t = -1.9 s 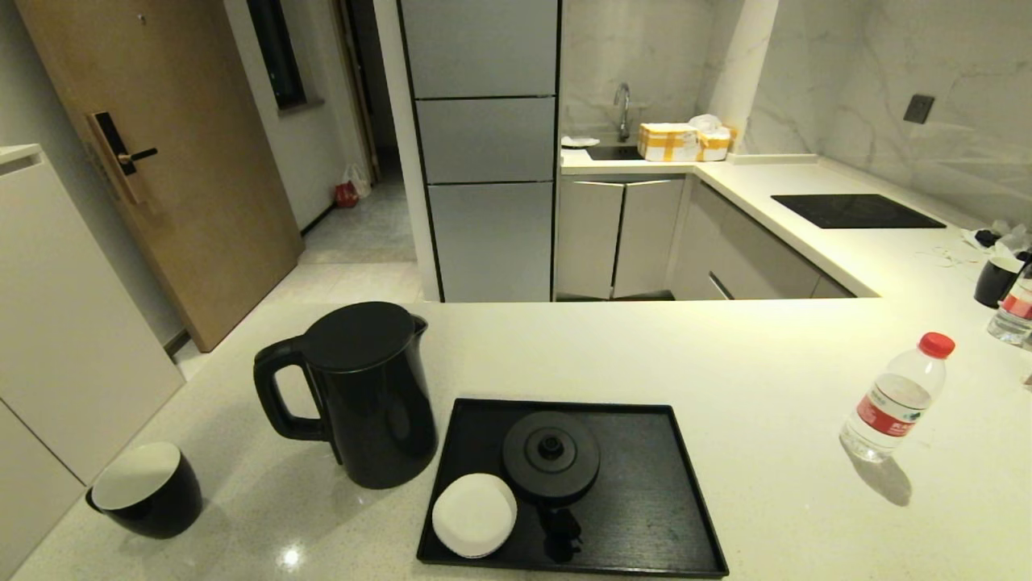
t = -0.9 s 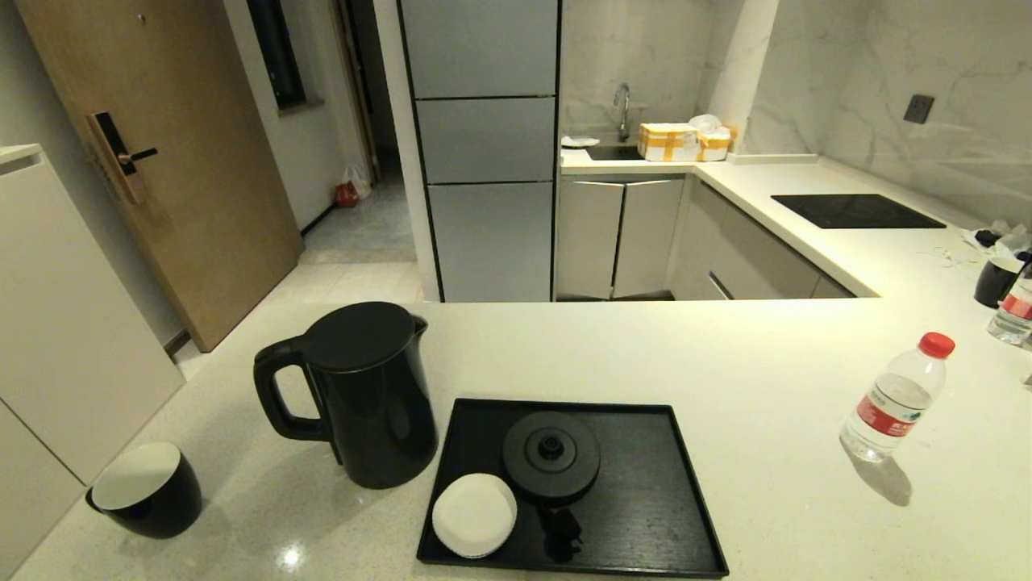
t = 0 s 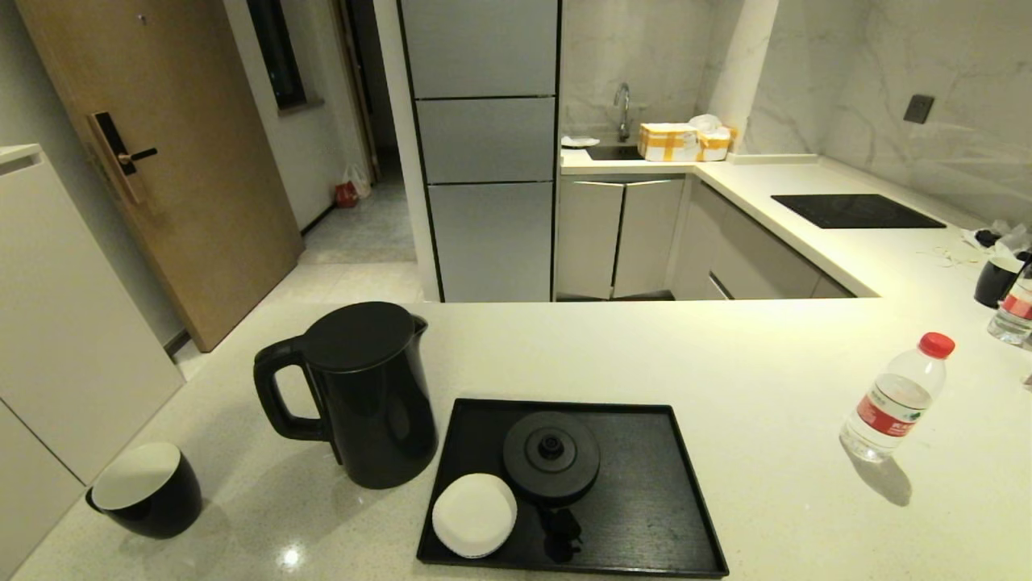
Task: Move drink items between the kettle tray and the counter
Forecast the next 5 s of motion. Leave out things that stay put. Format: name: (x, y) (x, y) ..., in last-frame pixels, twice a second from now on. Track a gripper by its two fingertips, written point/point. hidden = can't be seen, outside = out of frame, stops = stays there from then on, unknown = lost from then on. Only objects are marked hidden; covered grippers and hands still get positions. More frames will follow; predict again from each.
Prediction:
robot's left gripper: outside outside outside outside outside outside outside (91, 569)/(96, 568) (107, 570)/(111, 569) (94, 579)/(106, 577) (60, 577)/(117, 572)

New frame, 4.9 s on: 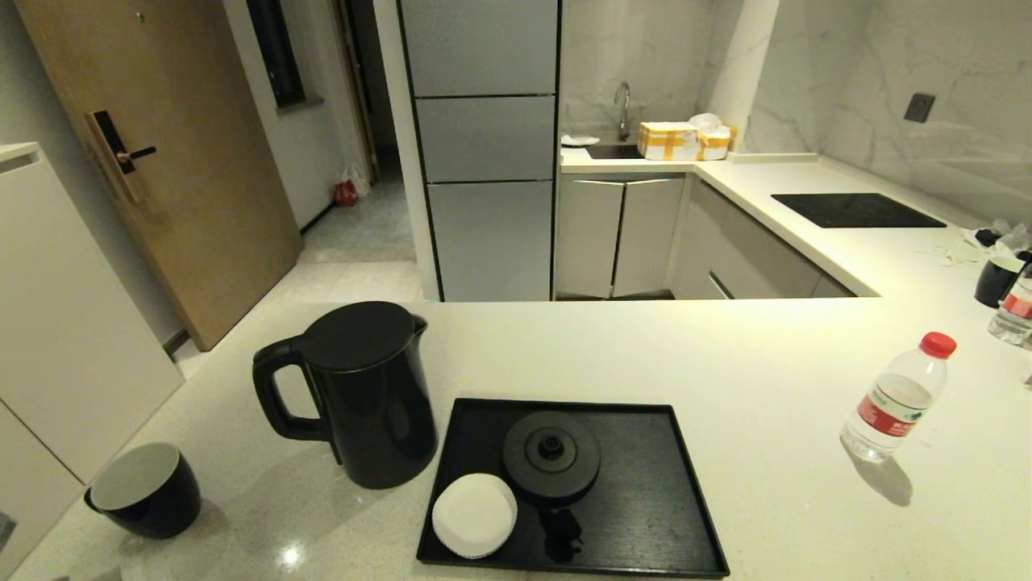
robot's left gripper: outside/(116, 579) (50, 569)/(117, 571) (60, 561)/(133, 572) (87, 558)/(154, 575) (99, 541)/(165, 563) (111, 516)/(174, 543) (124, 501)/(185, 528) (143, 488)/(200, 517) (146, 481)/(204, 510) (161, 473)/(218, 499) (160, 468)/(217, 493)

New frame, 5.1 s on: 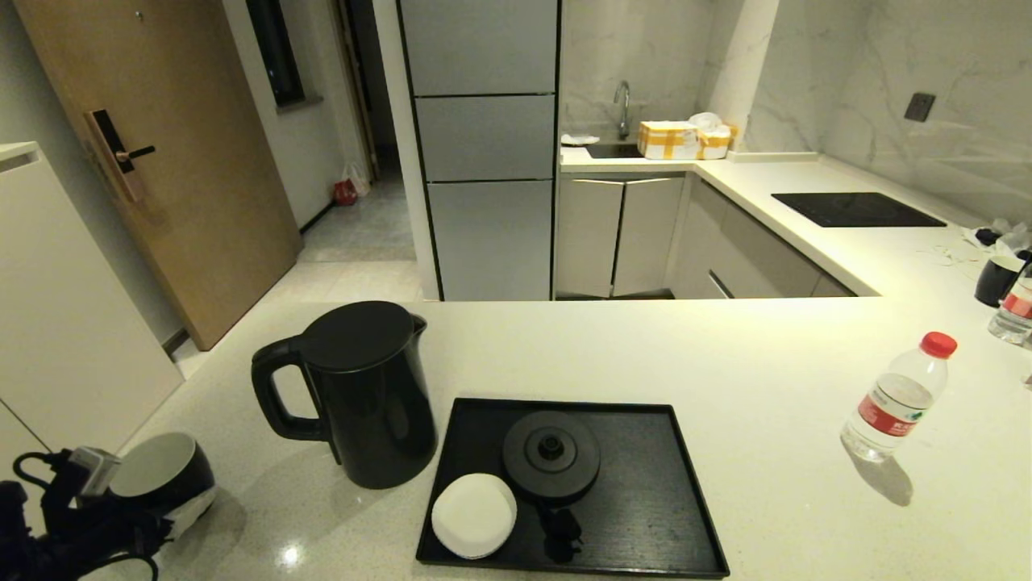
black mug with white interior: (160, 479) (160, 479) (160, 479) (165, 484) (170, 489) (178, 494) (210, 493) (235, 490) (261, 490) (288, 491) (316, 480)
robot's left gripper: (160, 468)/(217, 493) (162, 470)/(219, 496) (164, 472)/(213, 494) (165, 474)/(214, 495) (171, 481)/(218, 503) (187, 489)/(231, 516) (222, 489)/(261, 524) (248, 483)/(283, 524) (272, 481)/(304, 527) (300, 484)/(328, 534) (319, 474)/(347, 524)

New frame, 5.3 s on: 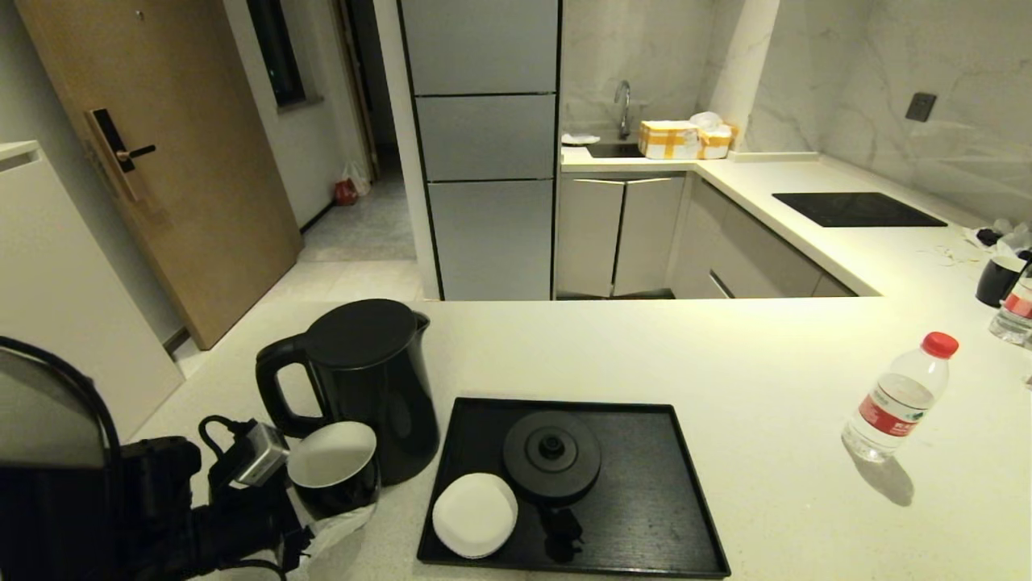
black mug with white interior: (335, 470) (367, 464) (411, 457) (435, 454) (451, 464) (464, 471) (472, 471) stops
robot's left gripper: (345, 463)/(372, 512) (378, 457)/(403, 508) (413, 451)/(443, 501) (437, 448)/(468, 498) (452, 461)/(482, 515) (463, 468)/(494, 522) (470, 465)/(501, 518) (469, 470)/(501, 521) (469, 475)/(502, 523) (468, 477)/(505, 531) (468, 478)/(506, 537)

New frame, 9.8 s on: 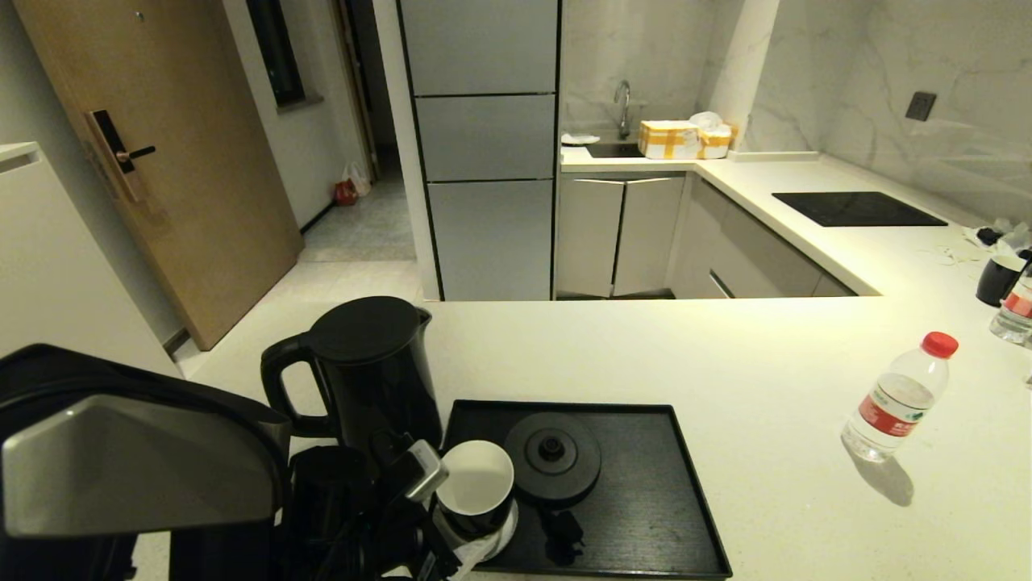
robot's left gripper: (451, 477)/(495, 545) (446, 477)/(491, 546) (440, 481)/(486, 551) (432, 485)/(478, 555) (428, 489)/(474, 561) (424, 494)/(469, 570) (410, 496)/(456, 577) (381, 431)/(442, 496) (279, 308)/(369, 341) (132, 200)/(231, 215) outside

